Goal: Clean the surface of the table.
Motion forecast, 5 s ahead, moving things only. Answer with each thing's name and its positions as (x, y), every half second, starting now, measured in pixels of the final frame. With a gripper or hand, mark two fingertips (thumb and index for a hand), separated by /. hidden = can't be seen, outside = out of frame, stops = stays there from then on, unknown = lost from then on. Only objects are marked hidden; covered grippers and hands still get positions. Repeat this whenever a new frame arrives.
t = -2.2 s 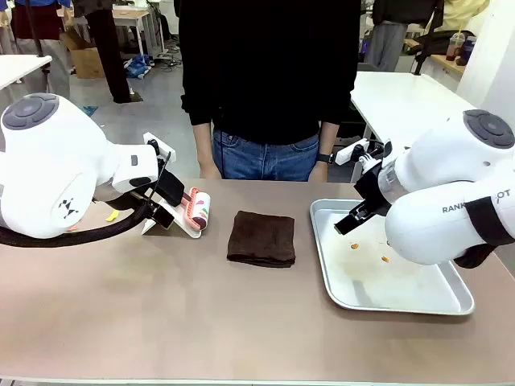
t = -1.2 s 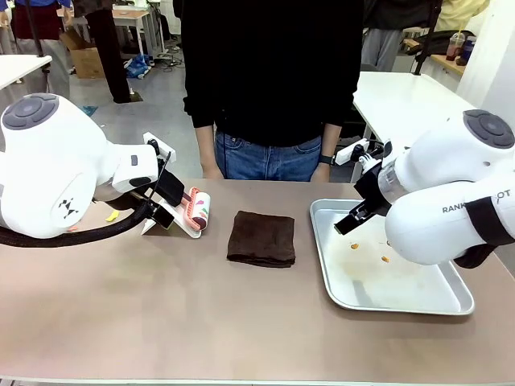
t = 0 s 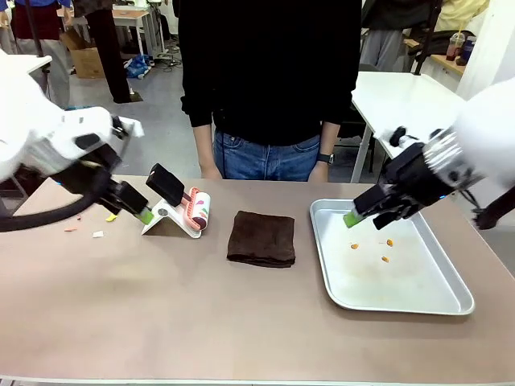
robot's left gripper: (146, 221)/(119, 212) (53, 171)/(41, 185) outside outside outside outside (95, 126)/(72, 140) (143, 152)/(114, 164) (161, 164)/(132, 180) (162, 167)/(134, 183) (164, 169)/(135, 185)
robot's right gripper: (376, 226)/(349, 220) (429, 211)/(419, 177) (492, 205)/(500, 163) (508, 213)/outside (504, 213)/(513, 172) (478, 190)/(474, 151) (388, 174)/(359, 144) (332, 214)/(296, 200) (309, 236)/(276, 224) (308, 238)/(275, 225) (306, 241)/(272, 229)

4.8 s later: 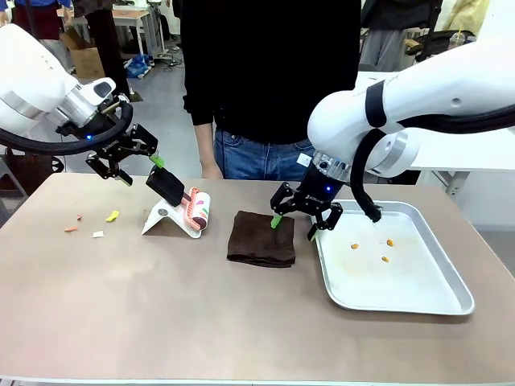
pink lint roller with black handle: (183, 199) (183, 199) (183, 199) (183, 199) (183, 199) (183, 199) (183, 199) (183, 199) (184, 195) (178, 179) (134, 164)
dark brown cloth: (262, 239) (262, 239) (262, 239) (262, 239) (262, 239) (261, 239) (257, 240) (255, 240) (253, 239) (258, 230) (289, 213)
robot's left gripper: (162, 167)/(134, 183) (167, 175)/(139, 192) (175, 174)/(149, 192) (176, 176)/(150, 193) (176, 176)/(150, 193) (170, 186)/(164, 190) (168, 188)/(167, 188) (171, 185)/(165, 190) (171, 185)/(165, 189) (168, 167)/(164, 173) (118, 144)/(117, 152)
robot's right gripper: (307, 239)/(274, 226) (300, 251)/(267, 239) (294, 252)/(261, 241) (291, 242)/(259, 230) (289, 237)/(258, 223) (274, 235)/(267, 232) (268, 235)/(268, 235) (269, 236)/(266, 234) (269, 236)/(266, 234) (261, 209)/(259, 206) (290, 202)/(289, 198)

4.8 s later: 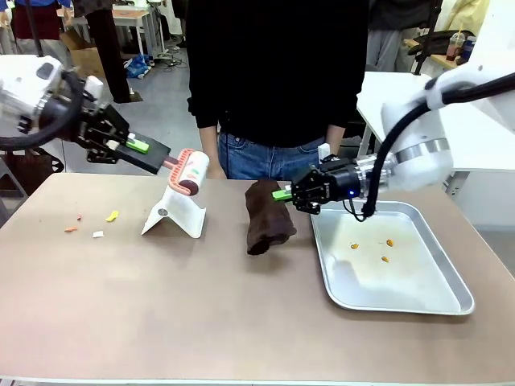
pink lint roller with black handle: (167, 163) (84, 166) (25, 183) (3, 190) stops
dark brown cloth: (268, 217) (321, 208) (388, 190) (427, 190) (442, 201) (443, 201) (443, 201) (443, 201) (443, 201) (441, 202) (431, 211)
hand on the right: (312, 190)/(318, 200) (312, 190)/(317, 200) (310, 189)/(316, 200) (309, 189)/(315, 199) (308, 189)/(314, 199) (308, 189)/(314, 199) (300, 180)/(307, 191) (327, 164)/(355, 187) (330, 165)/(358, 190) stops
robot's left gripper: (144, 150)/(142, 157) (58, 149)/(59, 158) outside outside stops
robot's right gripper: (276, 201)/(276, 198) (323, 195)/(323, 191) (407, 170)/(408, 166) (456, 173)/(459, 169) (456, 187)/(458, 183) (457, 187)/(459, 183) (457, 187)/(459, 183) (457, 187)/(459, 183) (457, 187)/(459, 183) (453, 189)/(455, 185) (423, 201)/(421, 198)

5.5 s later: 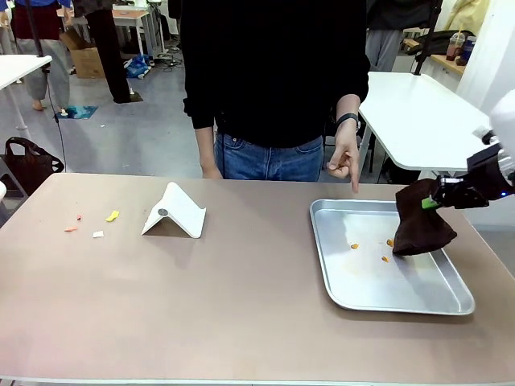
dark brown cloth: (421, 220) (426, 232) (414, 238) (398, 243) (378, 248) (359, 253) (382, 251) (398, 250) (408, 249) (404, 236) (401, 224)
hand on the left: (221, 189)/(214, 199) (223, 189)/(216, 199) (222, 189)/(215, 199) (220, 189)/(212, 199) (218, 189)/(210, 199) (216, 189)/(208, 199) (211, 192)/(204, 202) (210, 192)/(203, 203) (211, 191)/(204, 201) (219, 188)/(212, 199) (227, 186)/(220, 196)
hand on the right: (329, 166)/(356, 193) (329, 168)/(356, 194) (328, 168)/(355, 194) (323, 166)/(345, 190) (314, 163)/(323, 180) (305, 160)/(300, 170) (311, 180)/(314, 190) (312, 188)/(318, 199) (310, 188)/(315, 199) (312, 188)/(318, 198) (315, 187)/(320, 198)
robot's right gripper: (429, 208)/(426, 206) (433, 221)/(429, 220) (407, 234)/(404, 233) (387, 244)/(384, 243) (365, 249)/(362, 248) (348, 254)/(345, 253) (366, 250)/(363, 249) (403, 245)/(399, 244) (407, 242)/(403, 240) (403, 230)/(400, 228) (405, 208)/(405, 204)

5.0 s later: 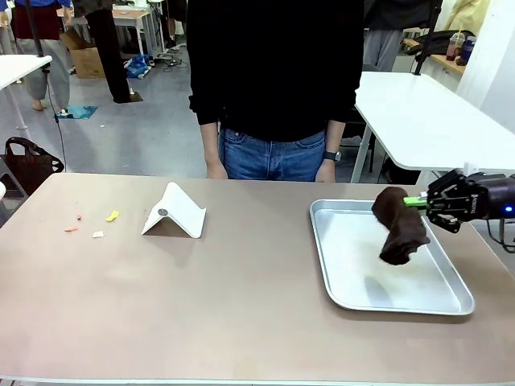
pink lint roller with black handle: (1, 191) (1, 191) (1, 191) (1, 191) (1, 191) (1, 192) (7, 201) (25, 212) (26, 224) (39, 222) (61, 219)
dark brown cloth: (401, 224) (411, 211) stops
robot's left gripper: outside outside outside outside outside outside outside outside outside (8, 213)/(3, 220) (39, 210)/(34, 217)
robot's right gripper: (405, 208)/(405, 204) (423, 190)/(425, 185) stops

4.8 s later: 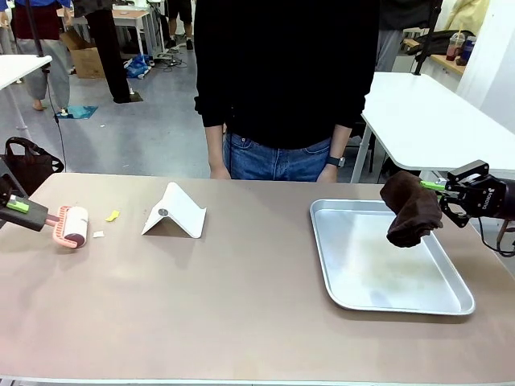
pink lint roller with black handle: (47, 221) (80, 216) (99, 213) (88, 208) (52, 198) (11, 208) (4, 216) (3, 217) (9, 207) (21, 203) (35, 206)
robot's left gripper: (24, 212)/(19, 219) (63, 207)/(57, 213) (87, 204)/(82, 210) (74, 200)/(69, 206) (22, 186)/(20, 193) outside outside outside outside outside (11, 198)/(7, 205)

